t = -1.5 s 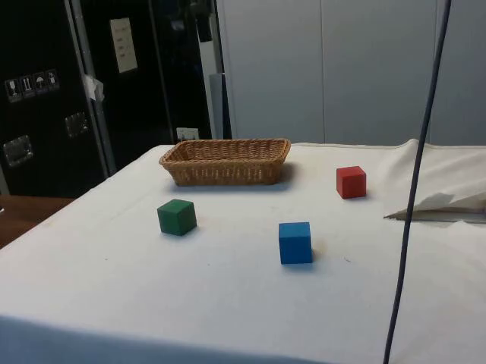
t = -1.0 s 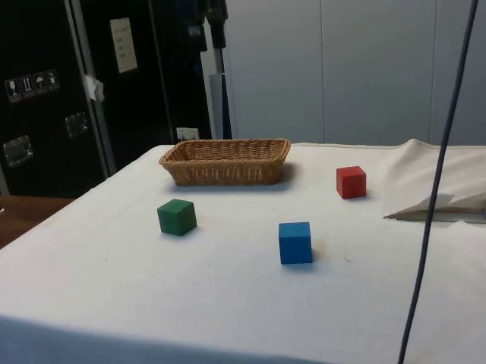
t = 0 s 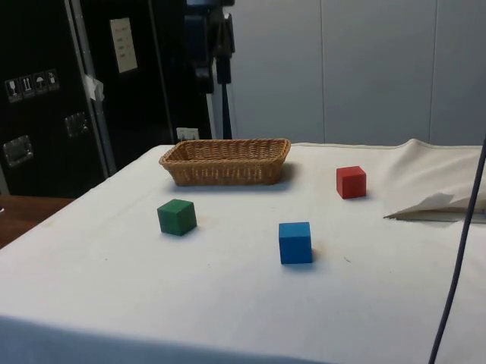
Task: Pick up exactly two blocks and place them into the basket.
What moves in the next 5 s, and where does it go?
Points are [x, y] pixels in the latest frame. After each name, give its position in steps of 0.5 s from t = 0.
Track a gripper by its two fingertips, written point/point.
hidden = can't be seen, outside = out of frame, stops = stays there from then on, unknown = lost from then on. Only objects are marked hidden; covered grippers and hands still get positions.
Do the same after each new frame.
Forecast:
blue cube: [295, 243] [295, 243] [295, 243] [295, 243] [295, 243] [295, 243] [295, 243] [294, 243] [293, 243] [271, 212] [246, 187]
robot gripper: [205, 90]/[224, 81] [225, 124]/[240, 111] [245, 158]/[257, 141] [265, 192]/[273, 171] [277, 213]/[284, 190] [289, 234]/[294, 209] [291, 254]/[295, 228] [290, 253]/[294, 233] [289, 253]/[292, 237] [265, 222]/[272, 208] [239, 196]/[248, 184]

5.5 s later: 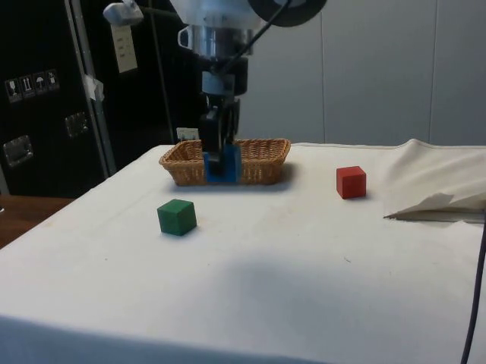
blue cube: [222, 164] [217, 158] [213, 153] [210, 148] [216, 143] [222, 138] [219, 134] [207, 140] [199, 152] [198, 158] [198, 158]
robot gripper: [216, 173]/[226, 160] [211, 167]/[221, 155] [206, 161]/[216, 150] [203, 155]/[214, 145] [209, 150]/[219, 141] [215, 145]/[225, 136] [212, 141]/[223, 132] [199, 147]/[211, 138] [192, 155]/[205, 145] [190, 157]/[206, 145] [192, 142]/[209, 131]

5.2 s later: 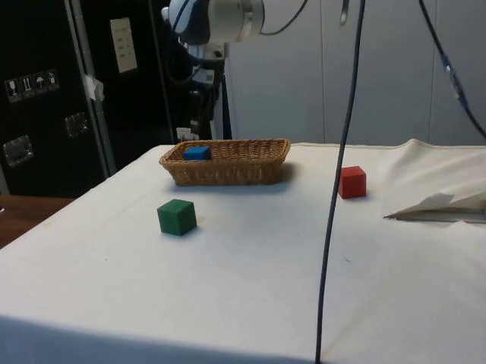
robot gripper: [194, 133]/[210, 122] [206, 110]/[219, 100] [218, 88]/[229, 79] [230, 83]/[239, 74] [248, 101]/[254, 91] [268, 117]/[268, 105] [287, 131]/[283, 118] [303, 143]/[297, 129] [329, 158]/[320, 143] [347, 170]/[337, 154] [358, 180]/[347, 162]

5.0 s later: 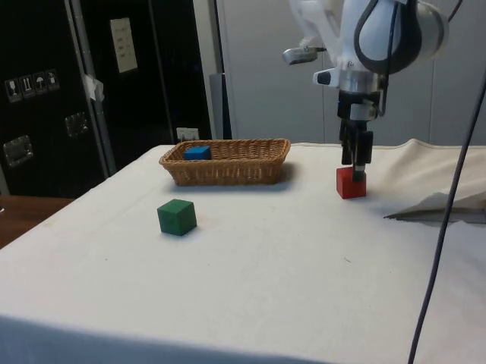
red cube: [351, 182] [351, 182] [351, 182] [351, 182] [346, 179] [328, 169] [311, 156] [292, 139] [273, 131] [256, 131] [253, 131]
robot gripper: [358, 180]/[347, 162] [355, 185]/[345, 168] [357, 188]/[347, 171] [357, 189]/[349, 175] [349, 184]/[344, 174] [332, 173]/[328, 163] [313, 160]/[311, 151] [294, 143]/[292, 134] [275, 135]/[274, 126] [258, 134]/[257, 126] [254, 135]/[254, 127]

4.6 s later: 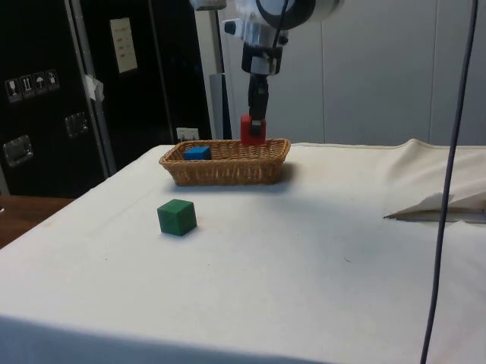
red cube: [253, 130] [253, 131] [253, 133] [248, 139] [245, 144] [245, 148] [244, 154] [243, 158] stops
robot gripper: [254, 134]/[254, 126] [254, 135]/[254, 127] [252, 137]/[253, 129] [247, 143]/[249, 134] [243, 148]/[246, 140] [242, 153]/[247, 144] [241, 156]/[247, 145] [235, 149]/[243, 136] [215, 133]/[227, 121] [197, 126]/[209, 113] [182, 131]/[196, 118]

